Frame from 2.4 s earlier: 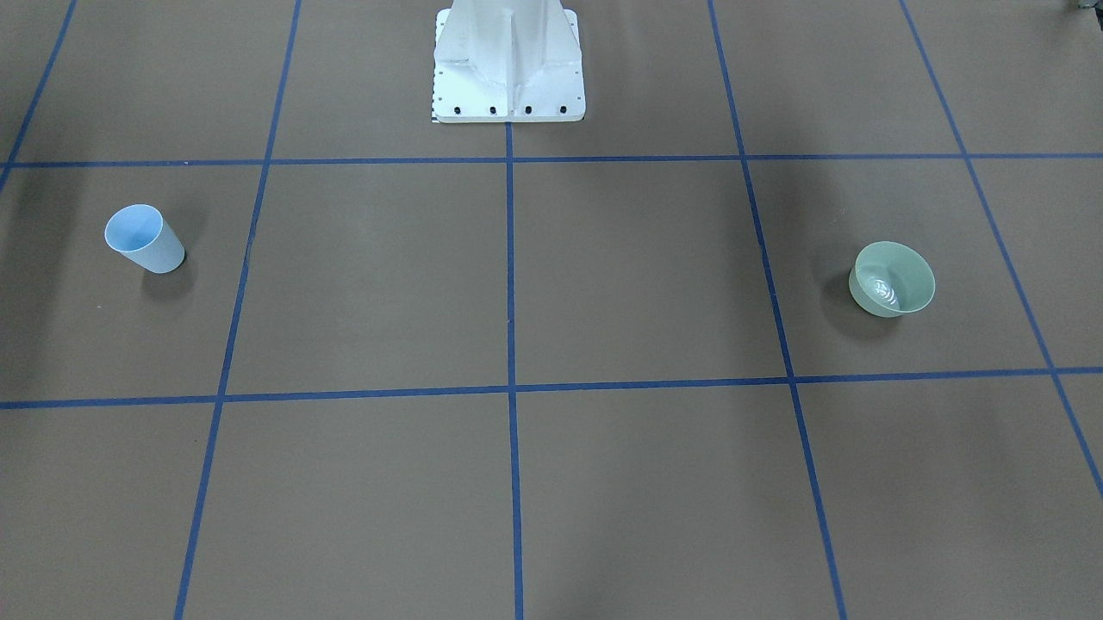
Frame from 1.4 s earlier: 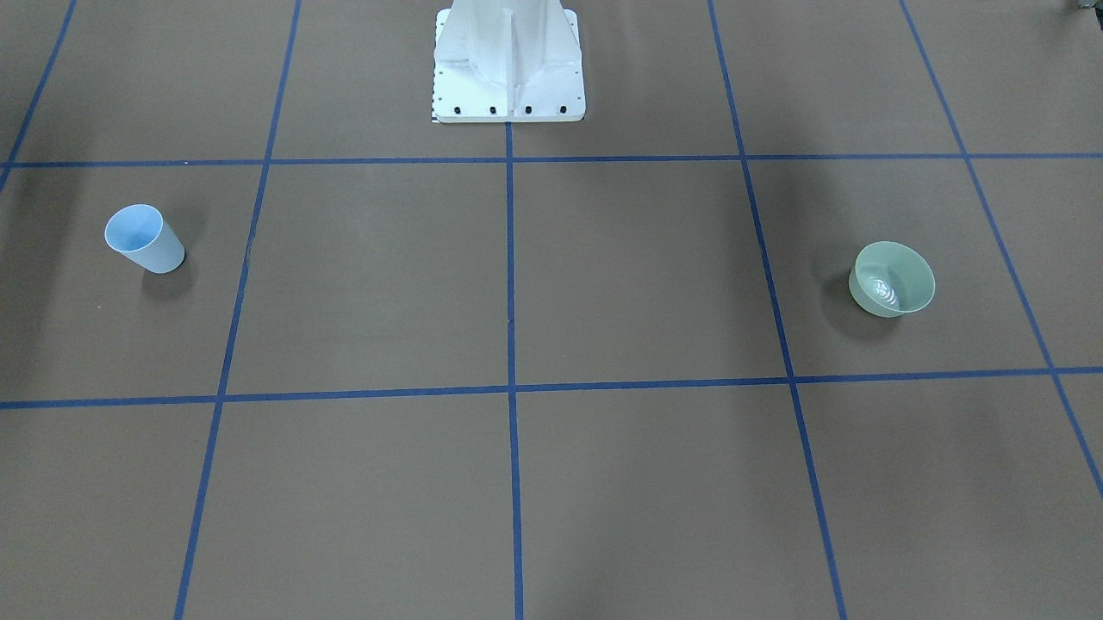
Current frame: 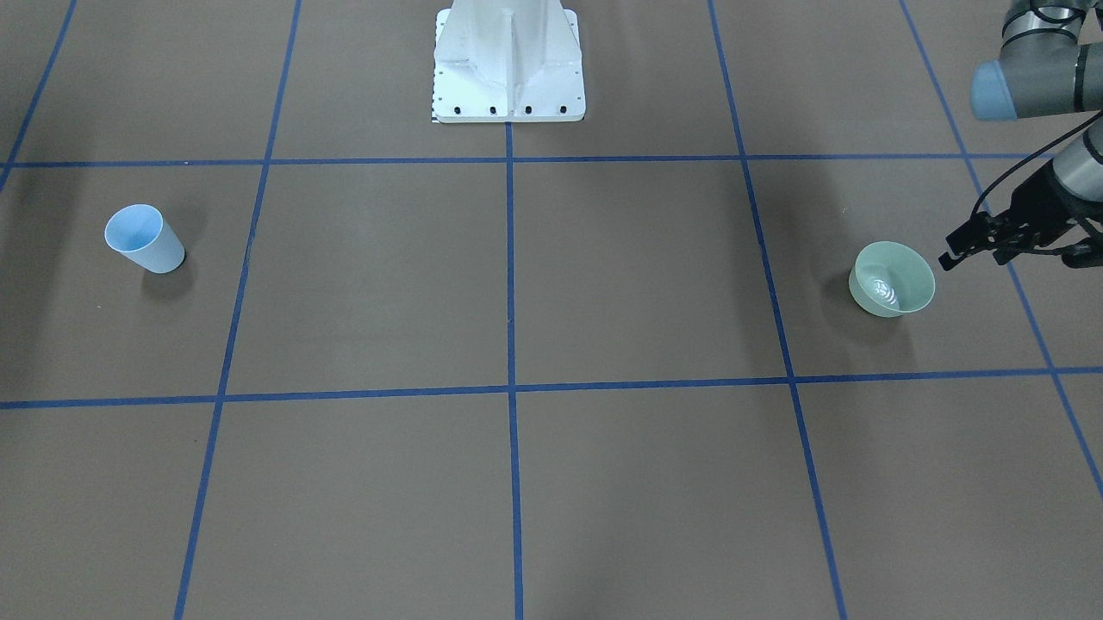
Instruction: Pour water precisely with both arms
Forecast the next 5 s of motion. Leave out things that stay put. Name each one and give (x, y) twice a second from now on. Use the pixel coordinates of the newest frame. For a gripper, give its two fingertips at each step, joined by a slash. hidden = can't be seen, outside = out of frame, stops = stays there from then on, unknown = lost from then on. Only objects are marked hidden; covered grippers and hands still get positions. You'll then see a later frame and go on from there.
pale green bowl: (891, 279) (887, 278) (883, 277) (879, 276) (774, 288) (662, 301) (550, 314) (523, 328) (508, 343) stops
robot's left gripper: (998, 262)/(947, 266) (962, 272)/(913, 275) (934, 275)/(892, 279) (901, 277)/(900, 277) (888, 269)/(887, 269) (764, 262)/(762, 262) (585, 293)/(583, 294) (542, 324)/(540, 325) (540, 330)/(538, 331) (549, 327)/(531, 335) (561, 310)/(507, 331)

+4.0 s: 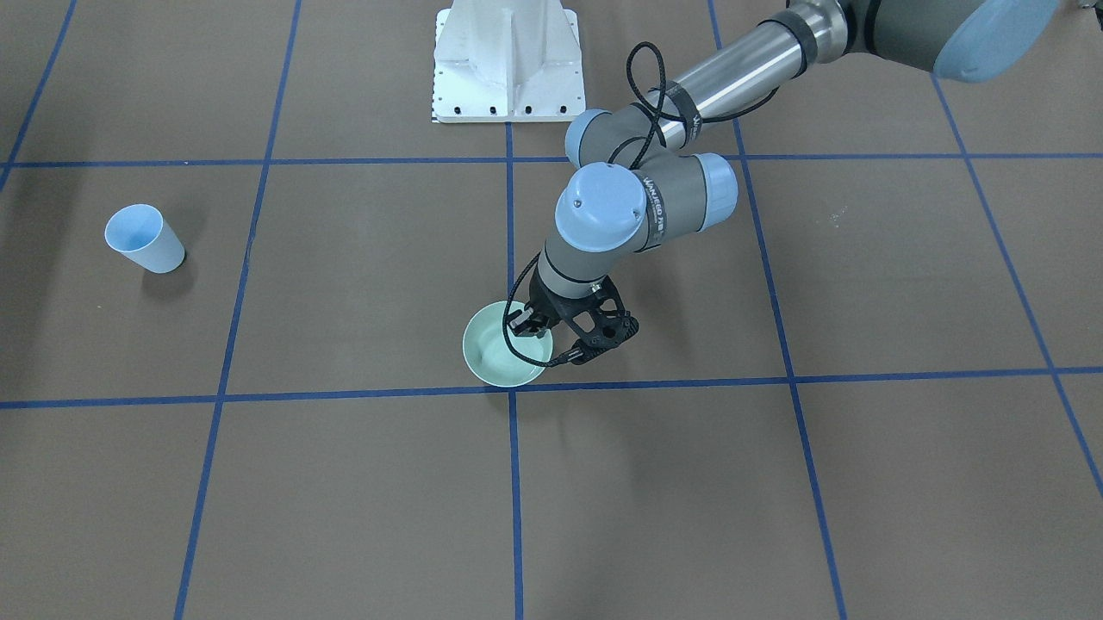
robot's left gripper: (540, 330)/(539, 331) (549, 326)/(529, 335) (562, 308)/(507, 330) (577, 293)/(519, 315) (588, 289)/(532, 311) (600, 291)/(545, 313) (607, 291)/(553, 314) stops
robot's right gripper: outside outside outside outside outside (98, 181)/(22, 161) (159, 176)/(93, 155) (167, 188)/(106, 168) (169, 196)/(112, 176) (177, 199)/(120, 179) (194, 208)/(138, 188)

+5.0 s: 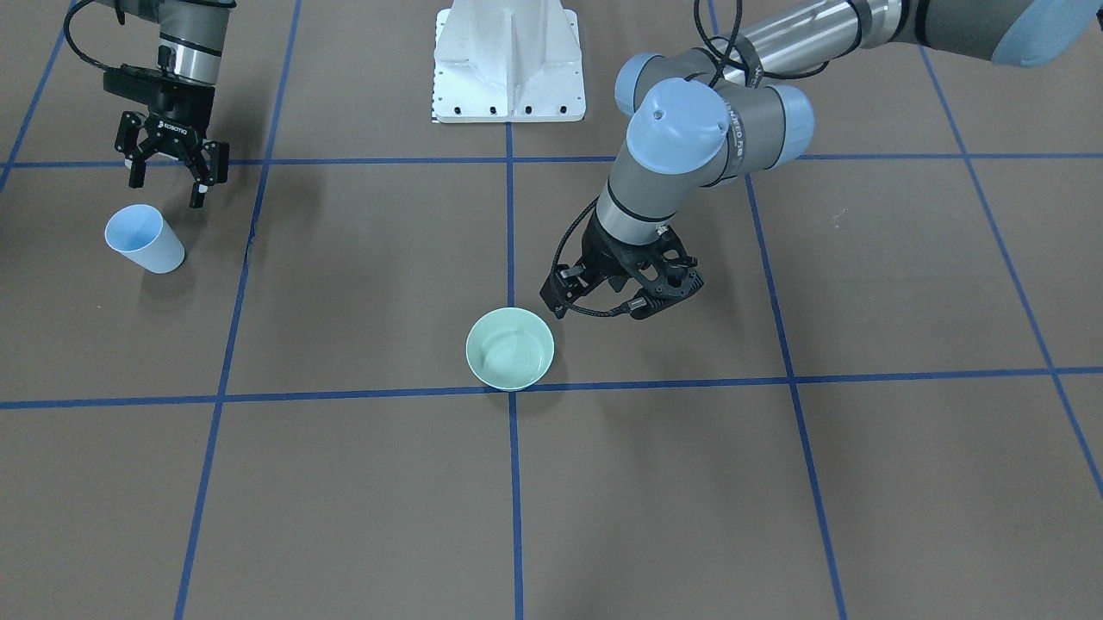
light blue cup: (145, 239) (145, 239) (145, 239) (145, 239) (143, 240) (138, 241) (137, 242) (138, 243) (135, 244) (129, 248) (123, 256)
robot's right gripper: (194, 208)/(138, 188) (182, 217)/(125, 196) (179, 230)/(122, 208) (175, 236)/(118, 213) (175, 243)/(117, 220) (167, 251)/(109, 227) (172, 257)/(115, 232) (173, 262)/(115, 237) (166, 265)/(109, 239) (156, 269)/(101, 244) (138, 275)/(93, 255)

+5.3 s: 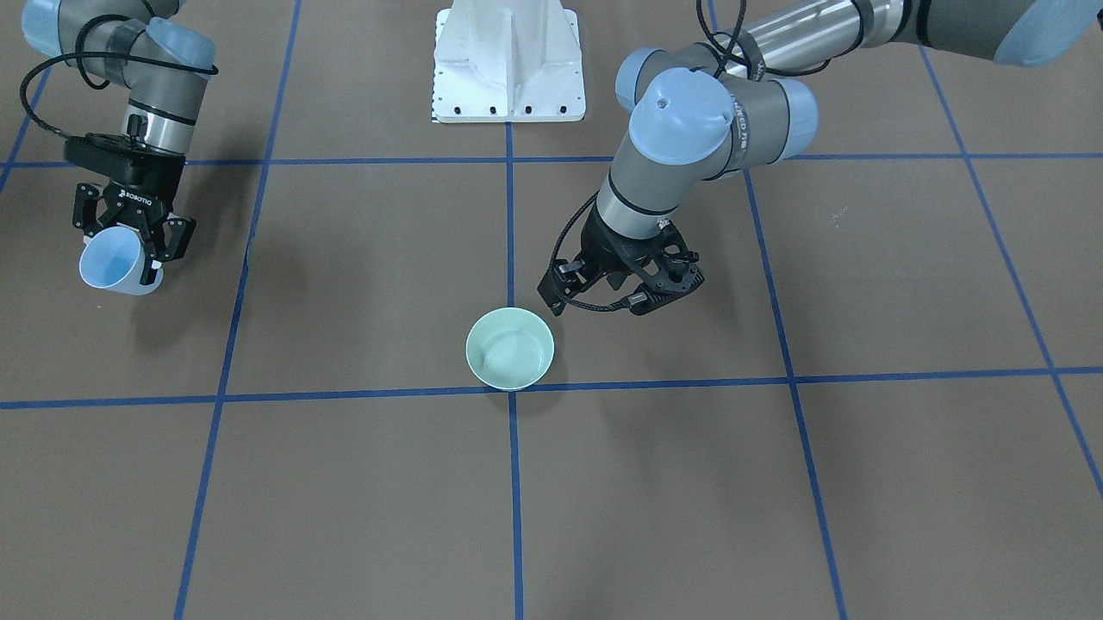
light blue cup: (121, 262) (198, 266) (276, 270) (336, 277) (379, 288) (422, 298) (431, 300) (440, 302) (443, 300) (442, 292) (447, 289)
robot's left gripper: (611, 286)/(557, 309) (633, 291)/(576, 311) (715, 305)/(656, 319) (789, 311)/(730, 322) (828, 306)/(767, 313) (836, 307)/(775, 313) (867, 311)/(804, 316) (879, 310)/(817, 315) stops
robot's right gripper: (144, 283)/(96, 266) (179, 285)/(124, 282) (287, 276)/(225, 291) (394, 297)/(341, 320) (429, 301)/(383, 326) (440, 299)/(402, 325) (471, 312)/(438, 339) (467, 310)/(438, 339) (458, 297)/(432, 325) (451, 288)/(429, 314) (452, 283)/(431, 308)

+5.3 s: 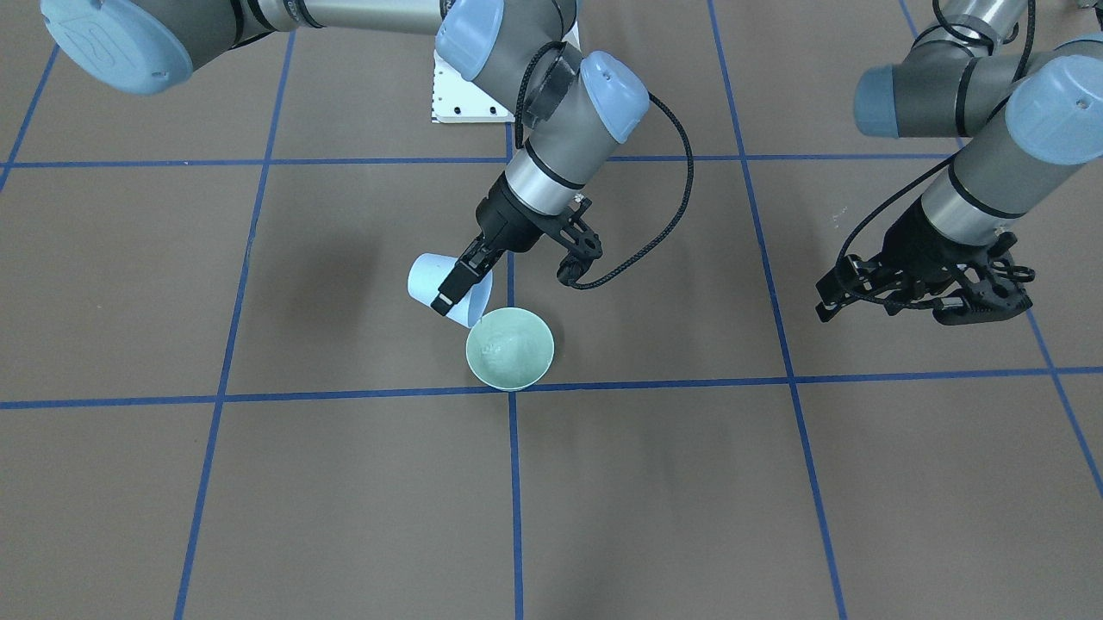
light blue cup: (450, 288) (438, 283) (376, 282) (210, 285) (45, 289) hidden hidden hidden (1, 298) (2, 288) (2, 286)
robot's right gripper: (458, 285)/(438, 309) (467, 287)/(437, 309) (424, 281)/(373, 299) (254, 295)/(190, 296) (55, 316)/outside outside outside outside outside (3, 306)/outside outside

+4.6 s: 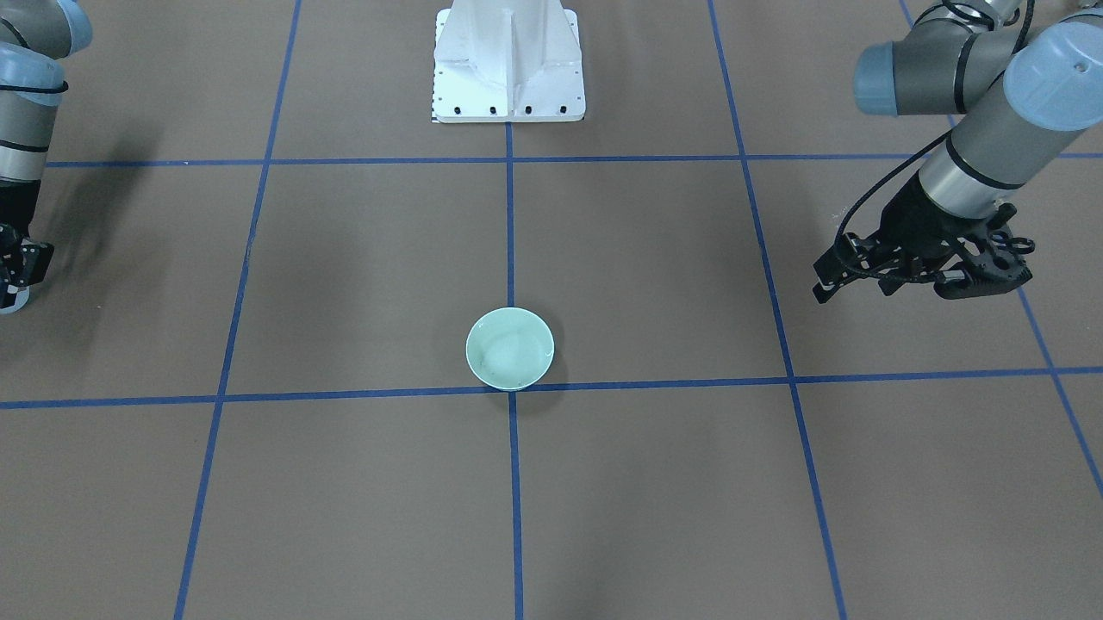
pale green bowl: (510, 348) (510, 348) (510, 348) (510, 348) (510, 348) (510, 348) (510, 348) (510, 348) (510, 348) (510, 348) (535, 354)
robot's left gripper: (880, 291)/(820, 297) (880, 291)/(820, 297) (880, 292)/(820, 298) (880, 293)/(820, 299) (870, 296)/(809, 301) (778, 321)/(716, 328) (656, 320)/(594, 331) (595, 321)/(535, 330) (576, 328)/(519, 336) (562, 335)/(531, 341) (545, 343)/(544, 343)
robot's right gripper: (3, 305)/outside outside outside outside outside outside outside outside stops

